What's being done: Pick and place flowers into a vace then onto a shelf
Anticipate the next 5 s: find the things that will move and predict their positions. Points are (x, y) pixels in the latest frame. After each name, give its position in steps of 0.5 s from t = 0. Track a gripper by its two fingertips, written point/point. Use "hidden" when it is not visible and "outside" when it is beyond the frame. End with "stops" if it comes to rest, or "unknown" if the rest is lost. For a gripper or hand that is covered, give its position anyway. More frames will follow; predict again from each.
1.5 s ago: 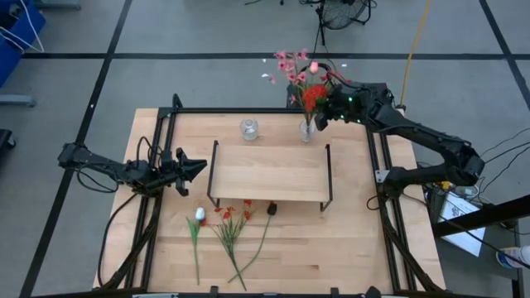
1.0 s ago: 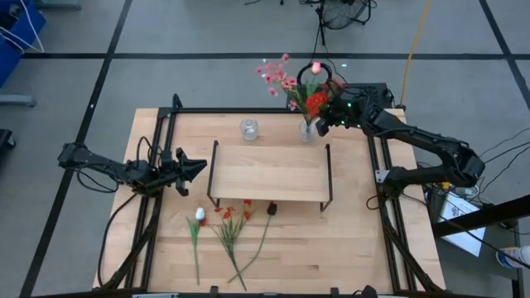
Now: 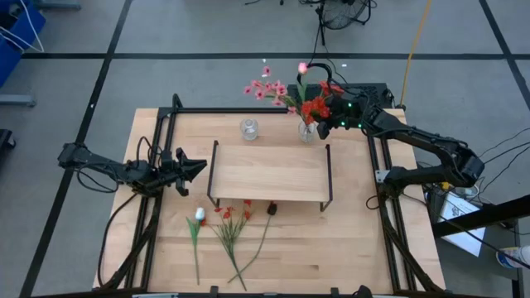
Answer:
robot's left gripper: (207, 162)/(207, 164) (207, 162)/(207, 164) (207, 162)/(207, 164) (207, 162)/(207, 164) (207, 162)/(207, 164) (207, 162)/(207, 164) (200, 155)/(200, 157) (188, 140)/(186, 140) (208, 146)/(208, 146) (261, 193)/(261, 193) (269, 219)/(271, 219)
robot's right gripper: (311, 115)/(313, 113) (311, 118)/(316, 113) (314, 118)/(320, 113) (317, 127)/(323, 121) (327, 126)/(332, 121) (327, 130)/(329, 127) (339, 138)/(339, 138) (342, 147)/(342, 147) (348, 155)/(348, 155) (347, 165)/(347, 165) (348, 167)/(347, 167)

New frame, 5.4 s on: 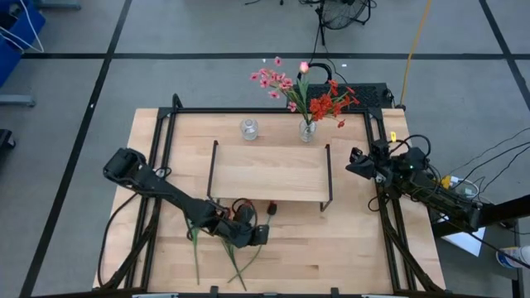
black rose: (259, 242) (259, 242) (259, 242) (260, 242) (266, 229) (270, 182) (240, 90) (231, 49) (242, 59) (250, 72) (246, 80)
robot's left gripper: (264, 241)/(266, 241) (261, 228)/(270, 229) (261, 232)/(269, 235) (260, 236)/(262, 237) (275, 242)/(275, 242) (277, 177)/(277, 177) (239, 90)/(239, 90) (235, 53)/(235, 53) (243, 62)/(243, 62) (252, 79)/(252, 79) (245, 82)/(245, 82)
robot's right gripper: (345, 169)/(345, 169) (342, 172)/(342, 172) (341, 174)/(341, 174) (340, 174)/(340, 174) (339, 175)/(339, 175) (338, 175)/(338, 175) (336, 174)/(336, 174) (334, 166)/(334, 166) (335, 150)/(335, 150) (337, 143)/(337, 143) (338, 143)/(338, 143)

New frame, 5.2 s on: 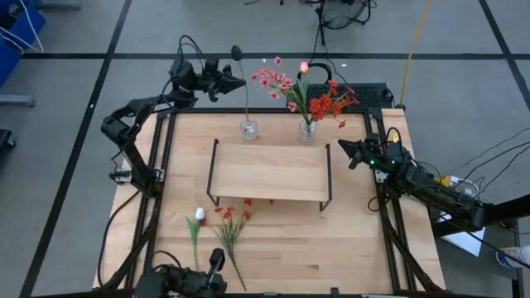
black rose: (244, 82) (244, 90) (247, 99) (258, 98) (261, 97) stops
robot's left gripper: (245, 84)/(245, 84) (245, 91)/(245, 91) (247, 103)/(247, 103) (249, 112)/(249, 112) (250, 115)/(250, 115) (244, 102)/(247, 103) (240, 95)/(242, 96) (235, 143)/(239, 141) (235, 221)/(241, 218) (227, 251)/(238, 248) (224, 242)/(235, 240)

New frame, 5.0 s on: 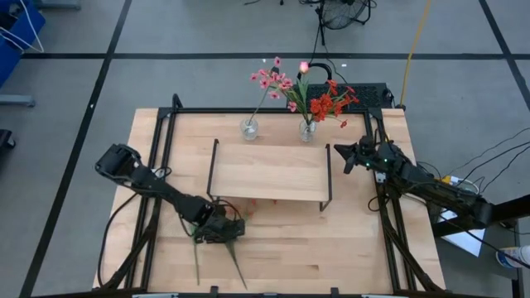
red flower sprig: (233, 236) (236, 233) (262, 222) (264, 170) (244, 92) (238, 68) (245, 79) (243, 86) (250, 97) (253, 106) (253, 103)
robot's left gripper: (224, 242)/(235, 240) (230, 235)/(232, 235) (264, 238)/(264, 238) (270, 168)/(270, 169) (241, 91)/(241, 91) (235, 77)/(235, 77) (239, 83)/(240, 83) (239, 90)/(240, 90) (246, 106)/(247, 106) (250, 110)/(252, 111) (249, 109)/(252, 111)

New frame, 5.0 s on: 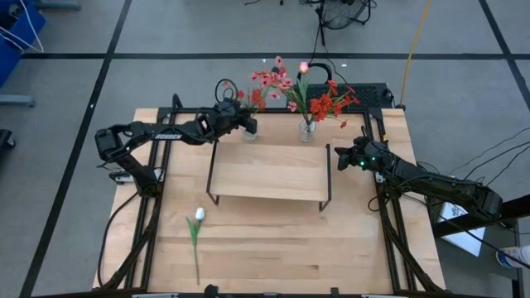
white tulip: (195, 238) (195, 238) (195, 238) (195, 238) (195, 238) (195, 238) (195, 238) (195, 238) (197, 238) (200, 207) (204, 156)
robot's left gripper: (249, 109)/(252, 111) (243, 106)/(254, 109) (245, 108)/(258, 113) (233, 111)/(244, 114) (222, 169)/(230, 168) (206, 219)/(218, 218) (191, 229)/(206, 230) (186, 231)/(201, 231) (193, 229)/(199, 228) (212, 230)/(212, 230) (211, 159)/(211, 159)

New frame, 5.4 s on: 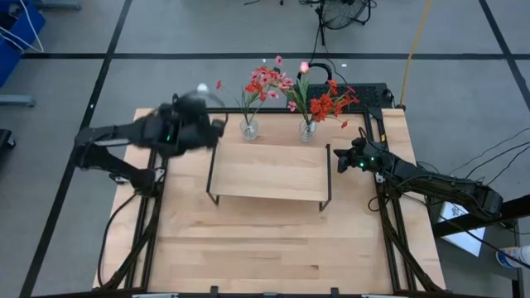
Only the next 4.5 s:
white tulip: (207, 115) (233, 84) (246, 93) (249, 99) (252, 108) (253, 113) (254, 109) stops
robot's left gripper: (203, 103)/(204, 103) (229, 71)/(229, 71) (244, 81)/(244, 81) (248, 88)/(248, 88) (251, 106)/(252, 106) (254, 110)/(254, 110) (250, 105)/(251, 105) (248, 104)/(251, 104) (246, 104)/(255, 106) (250, 103)/(262, 106)

